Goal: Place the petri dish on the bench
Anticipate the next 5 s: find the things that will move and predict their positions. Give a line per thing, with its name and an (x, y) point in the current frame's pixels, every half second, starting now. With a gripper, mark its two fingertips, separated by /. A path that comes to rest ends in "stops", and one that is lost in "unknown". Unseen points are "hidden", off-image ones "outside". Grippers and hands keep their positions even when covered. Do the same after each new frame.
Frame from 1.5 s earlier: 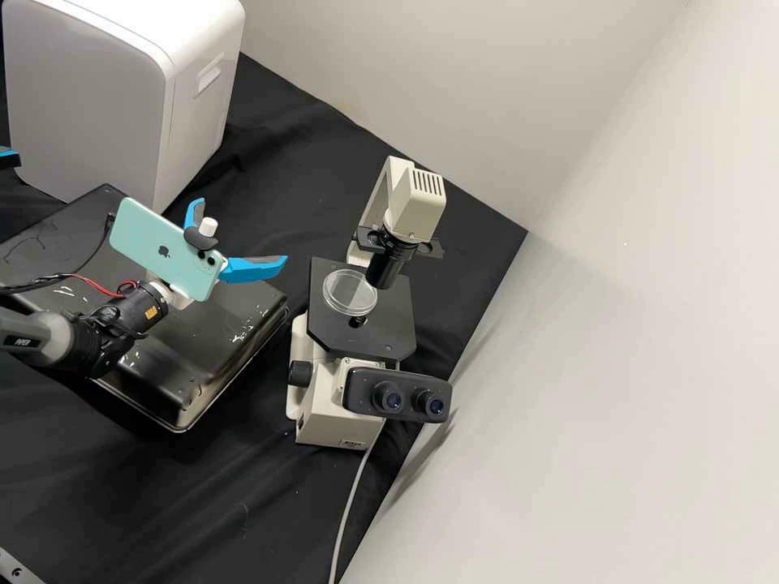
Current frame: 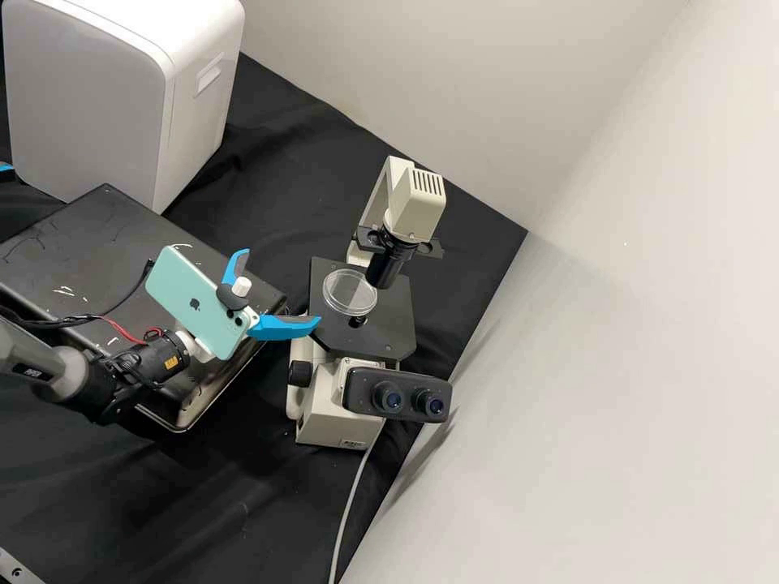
blue robot gripper: (248, 249)/(320, 318) (261, 251)/(332, 320) (276, 249)/(346, 321) (294, 255)/(359, 326) (301, 255)/(366, 325) (308, 255)/(374, 322) (315, 254)/(381, 320) (321, 253)/(388, 318) (323, 253)/(388, 318) (332, 257)/(386, 311) (338, 260)/(383, 306)

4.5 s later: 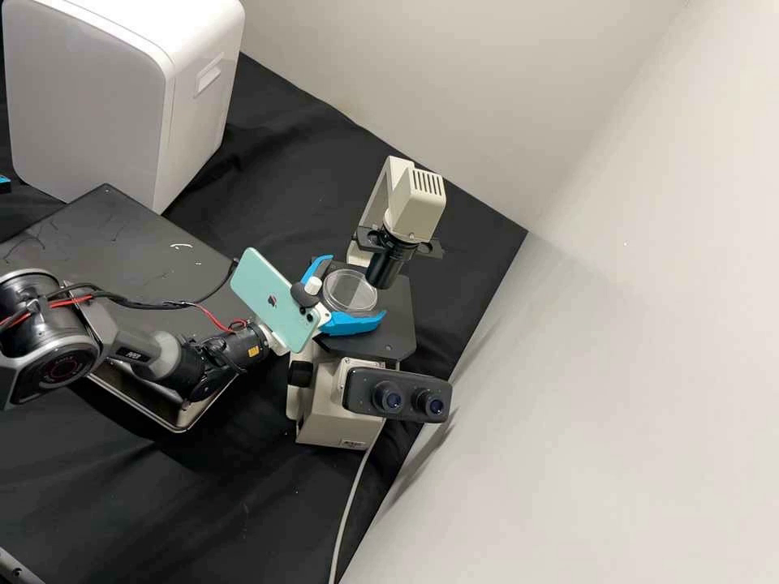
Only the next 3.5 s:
clear petri dish: (351, 292) (352, 291) (353, 291) (347, 292) (324, 298) (285, 297) (255, 276) (225, 256)
blue robot gripper: (332, 257)/(386, 311) (338, 260)/(383, 307) (340, 260)/(382, 305) (335, 261)/(377, 306) (312, 265)/(355, 311) (271, 263)/(318, 309) (238, 243)/(289, 286) (205, 224)/(261, 264)

